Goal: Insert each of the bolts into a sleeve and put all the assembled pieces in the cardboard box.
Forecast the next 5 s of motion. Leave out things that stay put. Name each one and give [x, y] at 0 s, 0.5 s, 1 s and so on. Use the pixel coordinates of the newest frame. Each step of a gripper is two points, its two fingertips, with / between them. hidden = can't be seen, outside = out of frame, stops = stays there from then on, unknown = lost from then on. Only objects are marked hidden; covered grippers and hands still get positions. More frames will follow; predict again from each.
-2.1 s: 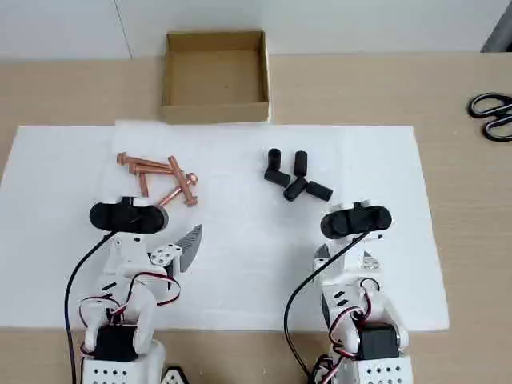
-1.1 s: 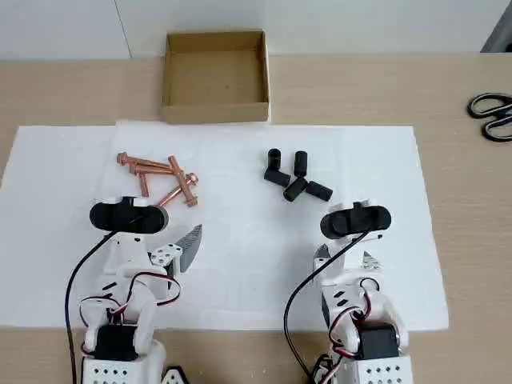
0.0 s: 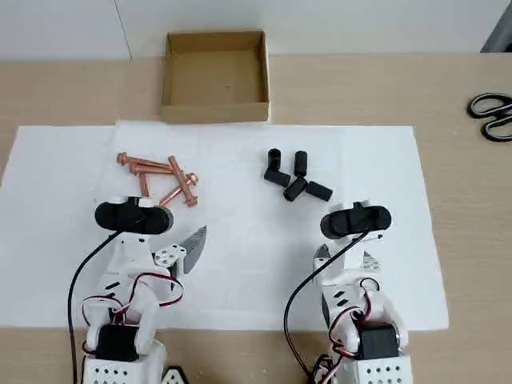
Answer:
left gripper: [144, 213]/[206, 226] [110, 205]/[178, 211] [96, 192]/[164, 192] [98, 181]/[163, 178] [82, 186]/[141, 169] stops
right gripper: [326, 232]/[339, 228] [354, 216]/[367, 215] [362, 184]/[376, 181] [357, 156]/[368, 145] [342, 181]/[345, 159] [325, 190]/[321, 166] [318, 199]/[314, 174] [320, 200]/[316, 176] [325, 201]/[321, 175] [329, 202]/[328, 174] [326, 204]/[331, 178]

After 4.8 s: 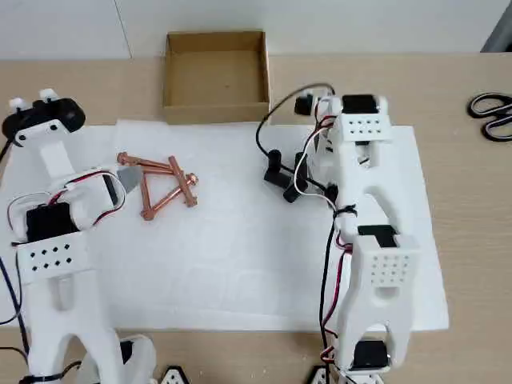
copper bolt: [145, 196] [145, 196] [145, 196] [145, 196] [143, 196] [141, 197] [140, 197] [137, 198] [138, 164] [154, 165] [171, 166]
left gripper: [83, 186]/[142, 170] [83, 186]/[142, 170] [83, 186]/[142, 170] [83, 186]/[142, 170] [96, 191]/[144, 179] [109, 195]/[146, 189] [124, 194]/[147, 193] [131, 194]/[142, 194] [126, 170]/[134, 175] [136, 186]/[149, 194] [147, 202]/[164, 214]
right gripper: [328, 202]/[332, 174] [322, 209]/[330, 182] [322, 209]/[329, 185] stops

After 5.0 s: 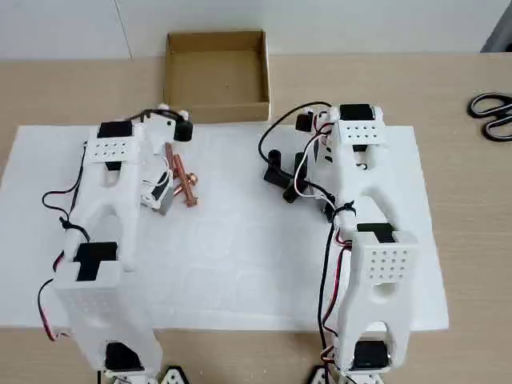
copper bolt: [171, 166] [170, 160] [171, 156] [171, 156] [171, 156] [167, 151] [162, 141] hidden [184, 214] stops
copper bolt: [185, 182] [185, 182] [185, 183] [178, 188] [175, 189] [174, 188] stops
left gripper: [147, 202]/[164, 214] [149, 178]/[167, 183] [157, 164]/[177, 165] [162, 165]/[182, 168] [165, 163]/[180, 165] [162, 155]/[174, 157] [156, 146]/[167, 150] [159, 186]/[167, 194] [169, 217]/[173, 231] [172, 218]/[175, 233] [163, 212]/[168, 227]

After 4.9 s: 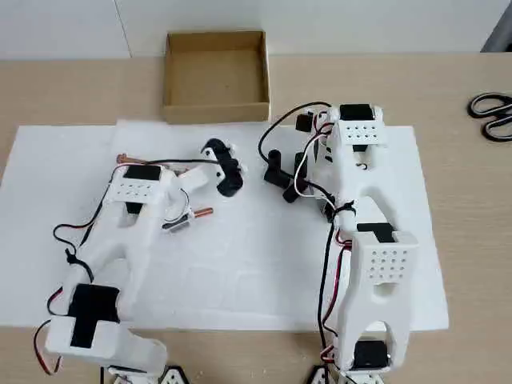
copper bolt: [185, 215] [183, 211] [183, 211] [183, 211] [183, 211] [183, 211] [183, 211] [183, 211] [183, 212] [181, 217] [171, 219]
left gripper: [165, 214]/[169, 230] [154, 202]/[162, 214] [131, 164]/[170, 158] [141, 205]/[182, 178] [158, 208]/[205, 177] [148, 217]/[180, 188] [154, 224]/[187, 194] [160, 229]/[192, 200] [163, 231]/[189, 207] [165, 224]/[178, 212] [160, 218]/[172, 212]

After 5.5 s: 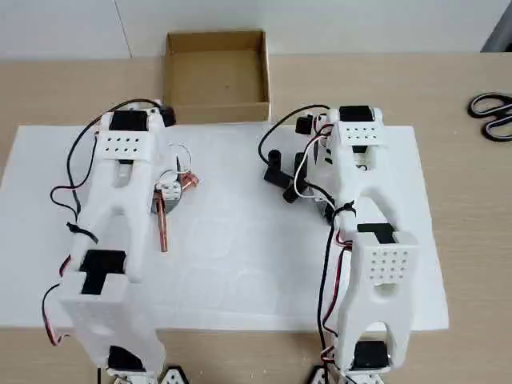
copper bolt: [162, 222] [169, 234] [176, 244] [180, 242] [179, 239] [173, 224] [167, 210] [172, 197] [192, 184] [213, 177] [233, 179]
black sleeve: [326, 197] [326, 197] [326, 197] [326, 197] [326, 197] hidden hidden hidden hidden hidden [249, 232]
left gripper: [155, 212]/[166, 213] [166, 224]/[177, 227] [176, 234]/[186, 237] [180, 230]/[190, 234] [178, 227]/[188, 231] [170, 211]/[182, 213] [162, 194]/[175, 195] [164, 180]/[178, 180] [181, 168]/[194, 169] [201, 162]/[215, 162] [222, 163]/[237, 163]
right gripper: [322, 206]/[328, 189] [322, 206]/[328, 189] [322, 206]/[328, 189] [322, 206]/[328, 189] [324, 203]/[331, 185] [337, 183]/[348, 169] [351, 164]/[364, 152] [339, 164]/[355, 153] [291, 193]/[307, 182] [255, 221]/[270, 210] [244, 236]/[259, 225]

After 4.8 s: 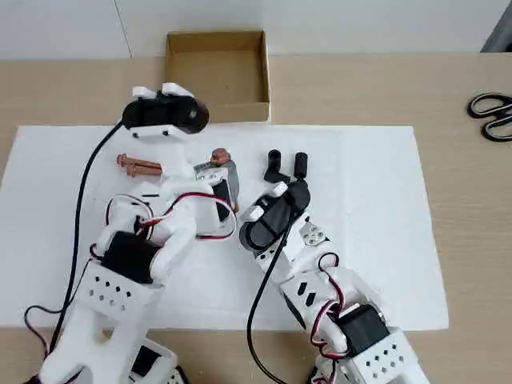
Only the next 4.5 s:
copper bolt: [227, 178] [241, 181] [240, 184] [237, 188] [236, 191] [237, 191] [237, 192] [240, 197] [241, 201] [242, 203]
left gripper: [216, 162]/[230, 162] [232, 164]/[246, 164] [230, 167]/[245, 167] [228, 171]/[243, 171] [227, 174]/[242, 173] [227, 174]/[242, 174] [228, 176]/[243, 175] [232, 181]/[247, 180] [233, 186]/[247, 185] [234, 188]/[249, 188]

